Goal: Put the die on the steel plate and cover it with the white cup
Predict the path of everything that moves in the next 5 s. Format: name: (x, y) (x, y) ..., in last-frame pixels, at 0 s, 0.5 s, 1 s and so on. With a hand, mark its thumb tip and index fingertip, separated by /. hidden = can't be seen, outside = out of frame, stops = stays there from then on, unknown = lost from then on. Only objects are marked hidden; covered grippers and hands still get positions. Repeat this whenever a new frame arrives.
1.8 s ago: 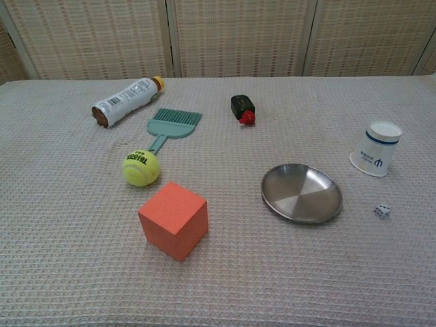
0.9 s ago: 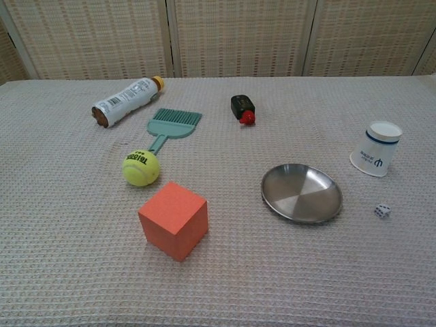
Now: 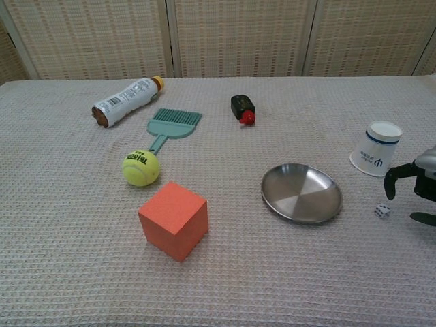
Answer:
small white die: (382, 211) (382, 211) (381, 211) (383, 210) (374, 202) (330, 189) (309, 194) (297, 193) stops
five-fingered robot hand: (411, 215)/(391, 198) (401, 216)/(382, 199) (392, 218)/(373, 201) (389, 216)/(377, 201) (376, 208)/(369, 195) (340, 194)/(328, 175) (349, 182)/(326, 146) (368, 158)/(341, 114) (383, 148)/(361, 113) (383, 148)/(365, 129) (384, 150)/(370, 134)

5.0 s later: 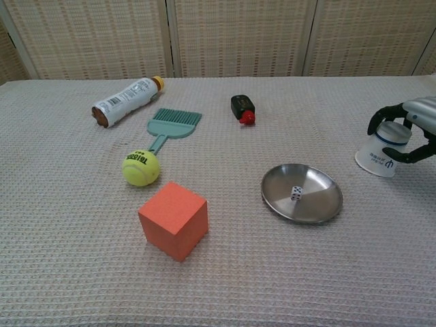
white paper cup: (383, 149) (366, 146) (330, 152) (304, 166) (298, 172) (293, 173) (291, 177) (302, 172) (301, 178) (304, 179) (312, 175)
round steel plate: (302, 193) (302, 193) (302, 193) (302, 193) (301, 192) (299, 190) (298, 192) (304, 189) (306, 192) (309, 193) (314, 192)
five-fingered robot hand: (384, 150)/(370, 134) (366, 145)/(356, 129) (332, 148)/(322, 134) (305, 161)/(295, 147) (290, 173)/(281, 163) (280, 175)/(275, 169) (277, 178)/(273, 172) (287, 174)/(284, 168) (286, 180)/(283, 175) (287, 180)/(285, 176) (292, 177)/(291, 173)

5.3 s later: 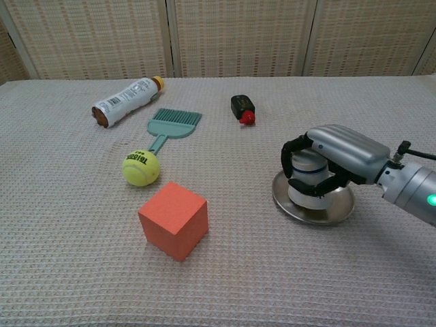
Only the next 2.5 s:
white paper cup: (310, 180) (312, 181) (332, 144) (428, 141) (429, 137) (412, 148)
five-fingered robot hand: (290, 181)/(288, 176) (291, 181)/(290, 176) (311, 144)/(311, 139) (407, 140)/(409, 135) (413, 134)/(415, 129) (403, 151)/(392, 127)

